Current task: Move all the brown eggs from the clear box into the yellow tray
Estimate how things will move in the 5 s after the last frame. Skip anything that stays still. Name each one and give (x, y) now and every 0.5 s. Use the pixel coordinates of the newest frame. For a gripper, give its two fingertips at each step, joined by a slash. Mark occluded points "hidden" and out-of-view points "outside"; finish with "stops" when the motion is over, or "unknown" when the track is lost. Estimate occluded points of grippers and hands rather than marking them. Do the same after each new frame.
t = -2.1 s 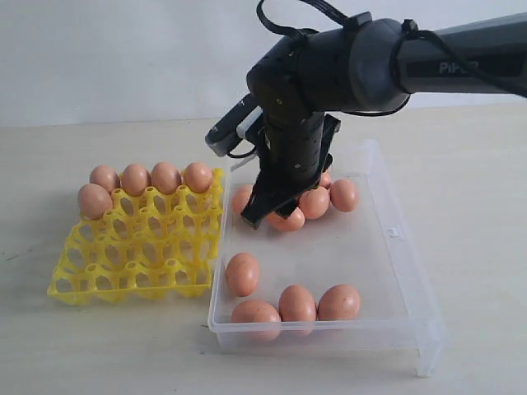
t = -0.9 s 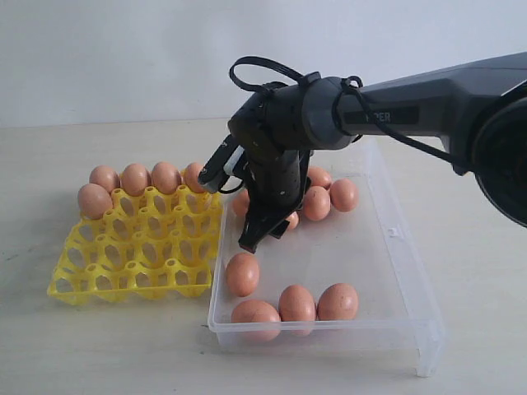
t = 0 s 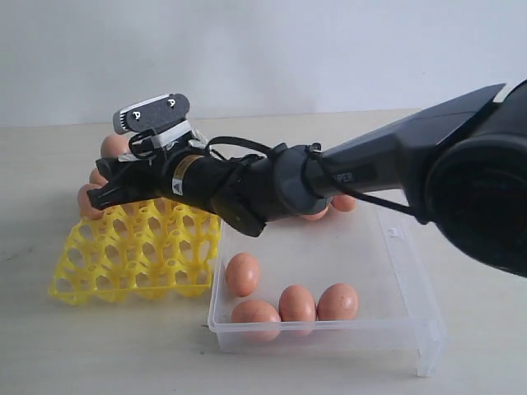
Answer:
brown egg: (116, 150) (116, 171) hidden (130, 200) stops
brown egg: (297, 309) (297, 309) (297, 309) (297, 309) (297, 309) (297, 309) (298, 301) (300, 264) hidden hidden hidden
brown egg: (338, 304) (338, 304) (338, 304) (338, 304) (338, 304) (338, 304) (341, 304) (351, 304) (330, 289) (300, 270) (270, 251)
brown egg: (256, 319) (256, 319) (256, 319) (256, 319) (256, 319) (256, 319) (246, 320) stops
robot's right gripper: (103, 165)/(135, 151) (104, 186)/(134, 173) (111, 199)/(148, 183) (182, 182)/(221, 166) (243, 254)/(287, 245) (276, 294)/(324, 281) (270, 315)/(312, 304) (286, 299)/(324, 282) (169, 137)/(204, 127) (146, 163)/(177, 150) (148, 185)/(177, 172)

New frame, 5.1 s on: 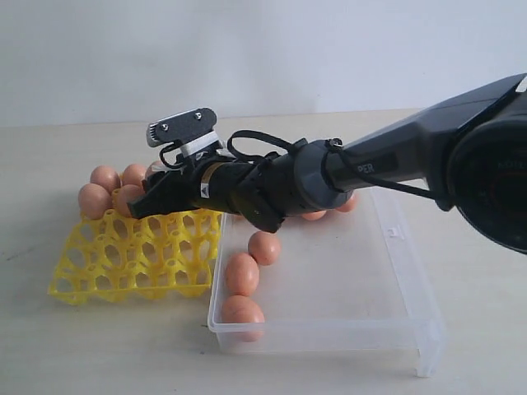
brown egg: (264, 247) (262, 229) (259, 226) (267, 222) (280, 219) (291, 216) (291, 216) (291, 216) (291, 216) (262, 179) (229, 152)
robot's right gripper: (148, 187)/(178, 174) (173, 170)/(212, 153) (257, 216)/(250, 180) (259, 248)/(248, 214) (260, 229)/(253, 213) (267, 238)/(265, 231) (254, 171)/(255, 171) (287, 183)/(327, 190) (276, 202)/(313, 215) (271, 207)/(304, 216) (204, 127)/(237, 127)

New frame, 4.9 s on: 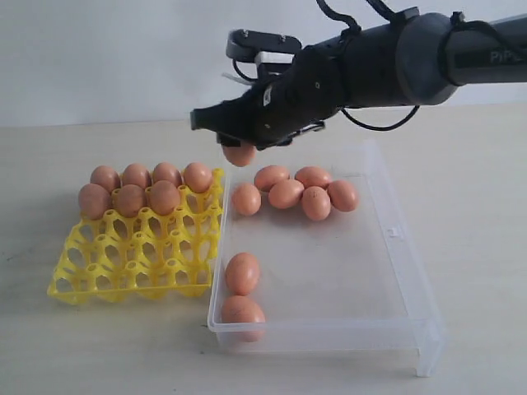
brown egg: (239, 150) (207, 168) hidden hidden hidden (198, 197) (198, 197) (198, 197) (198, 197) hidden hidden
brown egg: (242, 274) (242, 274) (242, 274) (242, 274) (242, 274) (242, 274) (242, 274) (243, 275) (249, 263) (179, 219) (76, 177)
robot's right gripper: (219, 137)/(253, 137) (185, 162)/(216, 154) (171, 171)/(201, 162) (171, 176)/(201, 168) (178, 171)/(212, 163) (218, 210)/(259, 214) (230, 252)/(270, 257) (224, 260)/(264, 266) (224, 270)/(261, 274) (188, 155)/(226, 149) (57, 196)/(93, 176)

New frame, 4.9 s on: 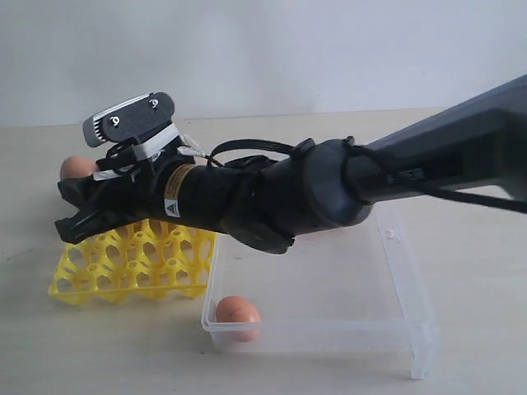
brown egg: (79, 173) (62, 196) (73, 205) hidden (83, 225) stops
brown egg: (238, 318) (238, 318) (238, 318) (238, 318) (238, 318) (238, 318) (241, 316) (248, 300) hidden hidden hidden
robot's right gripper: (66, 186)/(103, 166) (47, 208)/(82, 192) (67, 216)/(101, 204) (69, 217)/(112, 203) (209, 232)/(246, 206) (236, 315)/(264, 278) (230, 319)/(255, 282) (232, 340)/(253, 307) (196, 228)/(219, 198) (95, 203)/(127, 181) (94, 218)/(127, 199)

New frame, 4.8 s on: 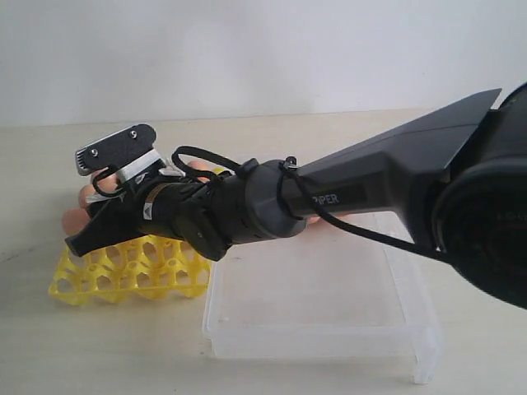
brown egg: (309, 207) (309, 207) (309, 207) (309, 207) (309, 207) (315, 208) hidden hidden hidden hidden (160, 221)
brown egg: hidden hidden (338, 200) (338, 200) (338, 200) (352, 191) (342, 179) hidden hidden hidden (340, 179)
robot's right gripper: (93, 215)/(126, 195) (98, 225)/(131, 205) (212, 222)/(250, 189) (293, 168)/(338, 172) (292, 191)/(333, 200) (299, 209)/(333, 216) (258, 204)/(290, 193) (136, 184)/(169, 166) (140, 208)/(171, 189) (141, 214)/(175, 196) (146, 196)/(186, 172)

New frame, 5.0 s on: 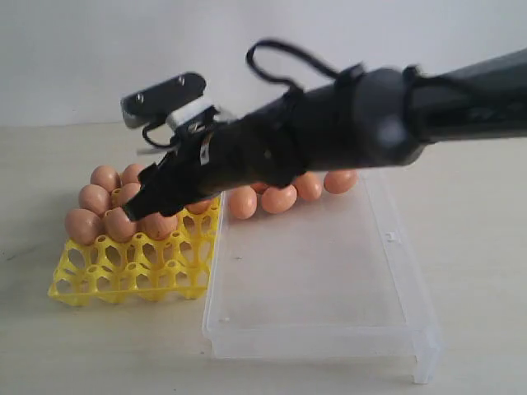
brown egg: (279, 198) (279, 198) (279, 198) (277, 199) hidden hidden hidden (196, 220) stops
brown egg: (307, 185) (307, 185) hidden hidden (294, 193) hidden hidden hidden (271, 205) (271, 205) (277, 207)
robot's right gripper: (146, 196)/(186, 172) (271, 158)/(313, 168) (275, 180)/(305, 204) (268, 184)/(292, 203) (187, 142)/(221, 132) (166, 182)/(198, 168) (172, 206)/(203, 193) (164, 204)/(209, 185) (242, 173)/(289, 173) (258, 188)/(300, 194) (262, 200)/(294, 204)

